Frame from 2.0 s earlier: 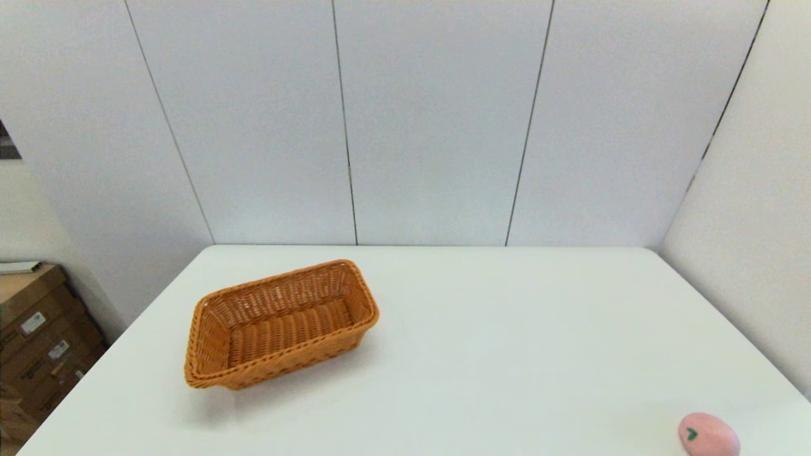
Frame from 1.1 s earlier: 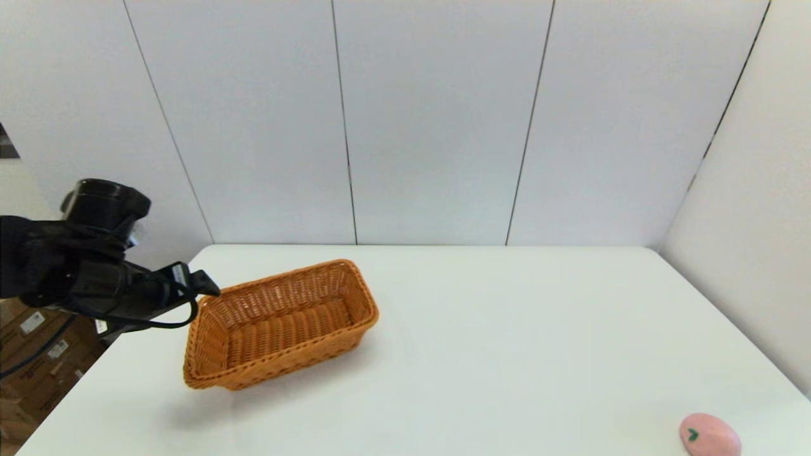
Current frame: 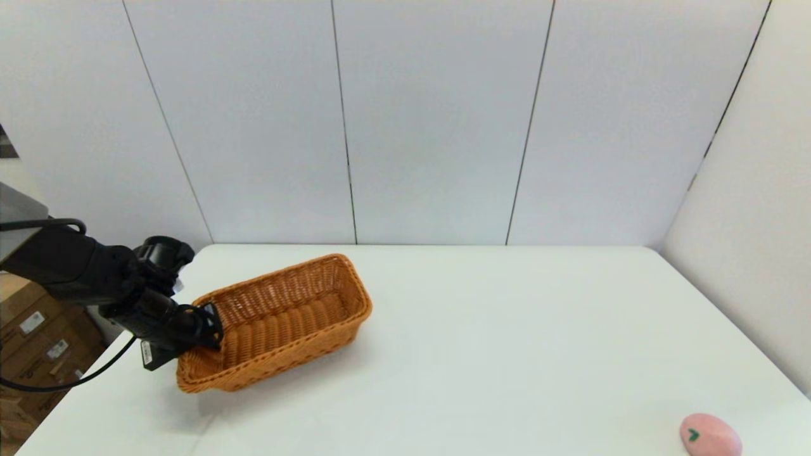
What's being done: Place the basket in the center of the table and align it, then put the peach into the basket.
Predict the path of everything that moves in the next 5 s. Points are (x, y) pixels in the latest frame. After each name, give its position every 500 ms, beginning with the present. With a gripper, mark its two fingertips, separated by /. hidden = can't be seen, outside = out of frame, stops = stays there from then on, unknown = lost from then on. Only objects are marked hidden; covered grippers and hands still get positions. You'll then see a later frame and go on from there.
brown wicker basket: (275, 324) (285, 327) (338, 322) (401, 321) (421, 328) (429, 334) stops
left gripper: (218, 350)/(191, 352) (235, 334)/(201, 341) (284, 313)/(246, 320) (339, 308)/(308, 310) (358, 316)/(333, 317) (373, 316)/(337, 331) (334, 273)/(289, 298) (221, 285)/(175, 306) (124, 322)/(89, 334) outside outside

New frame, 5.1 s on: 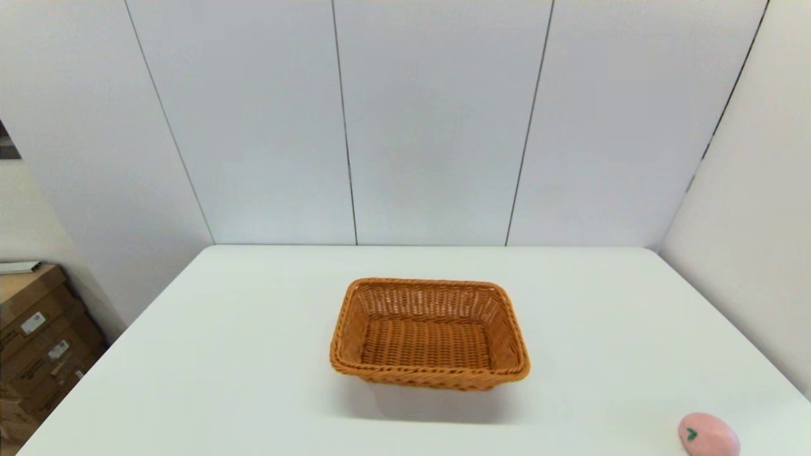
pink peach: (710, 437) (710, 437) (710, 437) (710, 437) (711, 438) (697, 416) (639, 374) (562, 327) (493, 298) (464, 319) (459, 330)
right gripper: outside outside (740, 429)/(796, 423) (675, 409)/(728, 407) (689, 430)/(728, 422) (683, 410)/(715, 404) (628, 367)/(658, 364) (552, 320)/(580, 318) (484, 291)/(511, 289) (451, 305)/(489, 303) (469, 289)/(515, 286)

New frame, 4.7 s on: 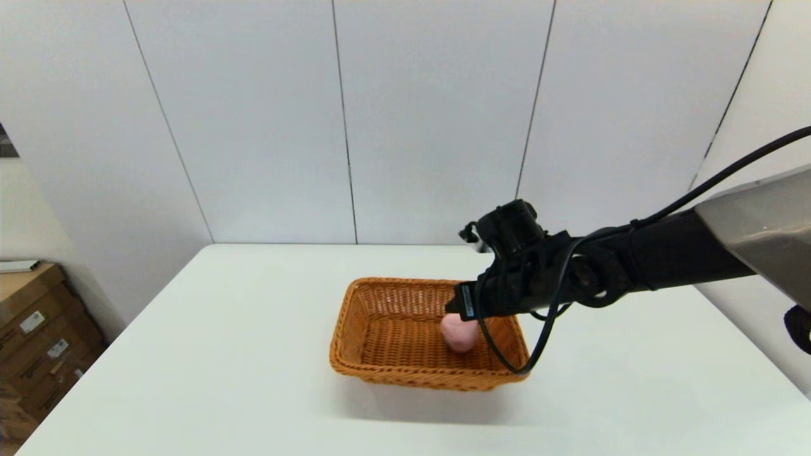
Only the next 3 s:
right gripper: (445, 308)/(493, 307) (491, 273)/(535, 267) (621, 304)/(673, 297) (711, 328)/(769, 320) outside outside outside

